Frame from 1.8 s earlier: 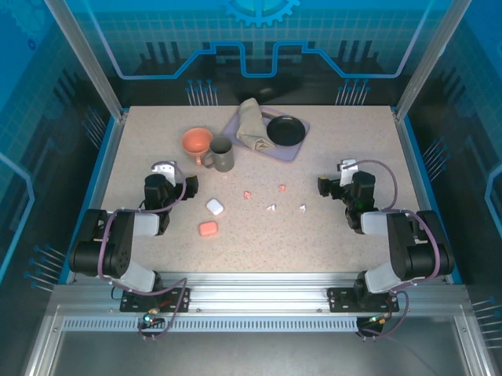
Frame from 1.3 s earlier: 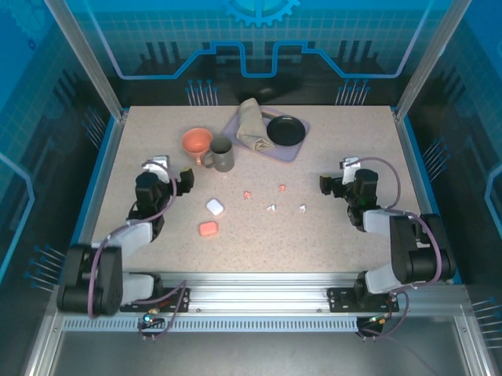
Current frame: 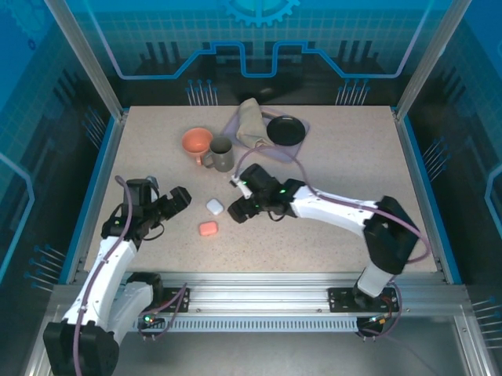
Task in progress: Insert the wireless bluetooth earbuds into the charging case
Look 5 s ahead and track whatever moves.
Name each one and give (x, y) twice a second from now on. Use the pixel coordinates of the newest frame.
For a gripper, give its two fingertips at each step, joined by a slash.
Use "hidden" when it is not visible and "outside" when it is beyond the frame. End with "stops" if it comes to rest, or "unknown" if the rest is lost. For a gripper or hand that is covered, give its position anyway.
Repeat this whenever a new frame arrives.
white charging case: (215, 207) hidden hidden hidden hidden hidden hidden (240, 209) (241, 206) (244, 197) (252, 191)
robot's left gripper: (164, 211)/(185, 196) (154, 207)/(177, 192) (153, 207)/(176, 192) (152, 206)/(176, 192) (152, 206)/(176, 191) (159, 205)/(182, 191) (188, 200)/(205, 190) (218, 208)/(233, 203) (237, 208)/(244, 206) (239, 204)/(242, 203) (248, 191)/(250, 194)
robot's right gripper: (235, 210)/(253, 195) (212, 215)/(227, 203) (211, 215)/(224, 204) (212, 215)/(224, 205) (212, 214)/(221, 206) (221, 213)/(229, 205) (237, 218)/(244, 209) (242, 215)/(247, 204) (240, 215)/(245, 205) (240, 215)/(251, 196) (271, 199)/(277, 180)

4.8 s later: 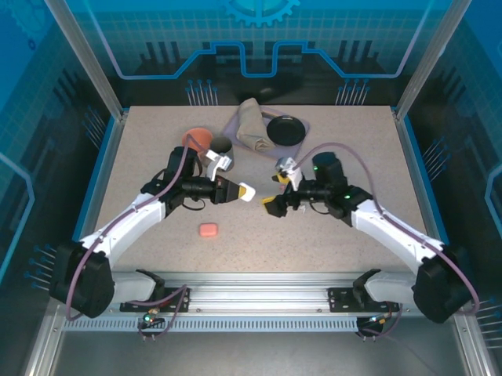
white charging case: (246, 192) (260, 190) (263, 190) (262, 191) (261, 191) (264, 193) (264, 193) (264, 193) (264, 195) stops
robot's left gripper: (242, 190)/(244, 192) (256, 187)/(258, 192) (259, 187)/(260, 192) (259, 188)/(260, 193) (258, 184)/(260, 198) (259, 188)/(260, 204) (262, 192)/(262, 202) (262, 193)/(263, 197) (262, 196)/(262, 202) stops
robot's right gripper: (261, 202)/(273, 180) (271, 198)/(272, 179) (267, 203)/(267, 190) (265, 198)/(265, 191) (268, 198)/(268, 193) (270, 198)/(270, 193) (268, 200)/(268, 195) (274, 203)/(275, 186) (285, 220)/(295, 190) (274, 221)/(283, 189) (268, 206)/(276, 179)

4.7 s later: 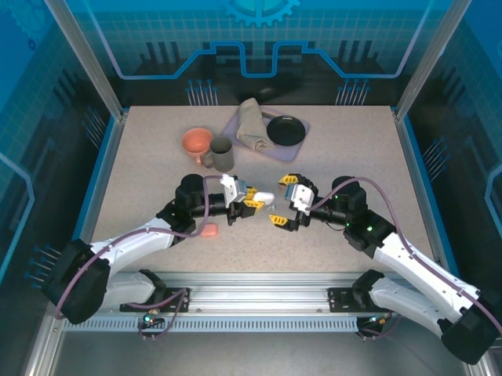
white charging case: (264, 198) (264, 198) (264, 199) (263, 199) (262, 198) (262, 197) (259, 194) (253, 192) (250, 192) stops
robot's left gripper: (262, 198)/(263, 203) (262, 198)/(263, 203) (261, 200)/(262, 205) (261, 201)/(262, 205) (260, 199)/(261, 204) (261, 201)/(262, 206) (257, 197)/(259, 202) (249, 194)/(251, 199) (248, 196)/(250, 201) stops
robot's right gripper: (271, 214)/(280, 184) (267, 204)/(273, 179) (267, 198)/(274, 173) (264, 206)/(269, 180) (266, 201)/(271, 178) (269, 189)/(275, 167) (290, 172)/(306, 154) (286, 198)/(299, 196) (272, 205)/(281, 205) (269, 202)/(278, 202) (269, 206)/(277, 206)

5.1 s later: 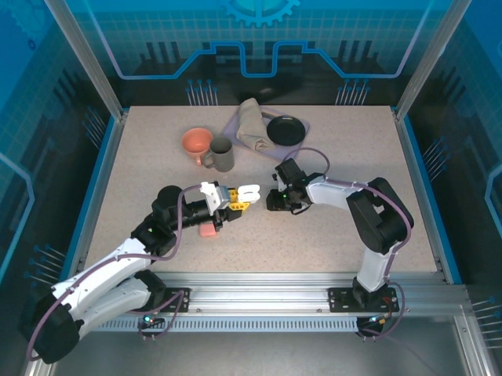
white charging case: (249, 193) (248, 193) (248, 193) (249, 194) (252, 195) (254, 192) (257, 189) (258, 189) (258, 188) stops
white earbud: hidden hidden hidden hidden (277, 191) (267, 190) (257, 189) stops
robot's left gripper: (246, 197)/(248, 202) (246, 197)/(248, 202) (246, 197)/(248, 202) (246, 198)/(249, 203) (252, 197)/(254, 202) (256, 194)/(258, 198) (257, 195)/(259, 199) (257, 195)/(259, 199) (257, 195)/(259, 199) (258, 192)/(260, 196) (258, 189)/(260, 193)
robot's right gripper: (270, 206)/(277, 206) (270, 206)/(276, 206) (270, 206)/(275, 206) (274, 200)/(278, 200) (288, 180)/(292, 178) (269, 184)/(273, 179) (259, 188)/(263, 183) (256, 189)/(259, 184) (253, 191)/(257, 186) (252, 193)/(260, 181) (276, 173)/(293, 157)

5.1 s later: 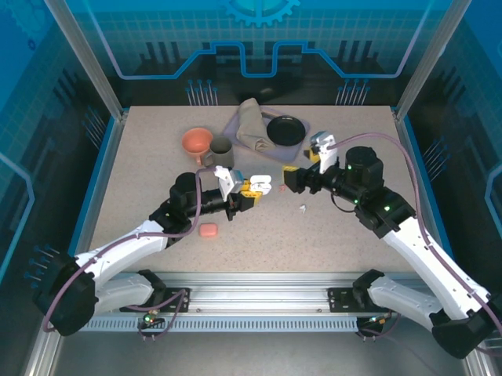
robot's right gripper: (284, 168)/(304, 153) (306, 192)/(329, 189) (300, 205)/(317, 204) (291, 211)/(307, 209) (291, 212)/(306, 211) (295, 208)/(306, 206) (296, 210)/(305, 208) (299, 209)/(304, 208) (299, 209)/(304, 207) (305, 191)/(310, 189) (302, 178)/(307, 173)

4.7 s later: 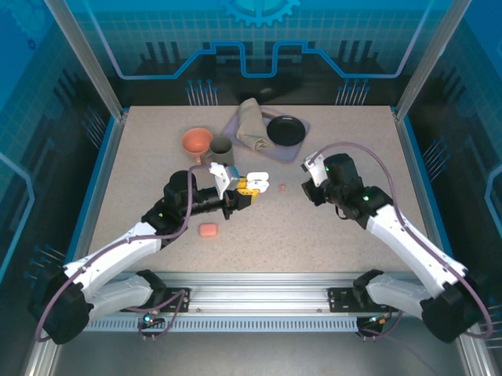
robot's right gripper: (306, 184)/(311, 181) (295, 180)/(300, 174) (277, 182)/(279, 176) (274, 182)/(276, 176) (272, 182)/(274, 176) (274, 184)/(276, 177) (270, 187)/(273, 180) (269, 191)/(271, 182) (272, 185)/(278, 167) (291, 182)/(310, 149) (278, 197)/(284, 164)

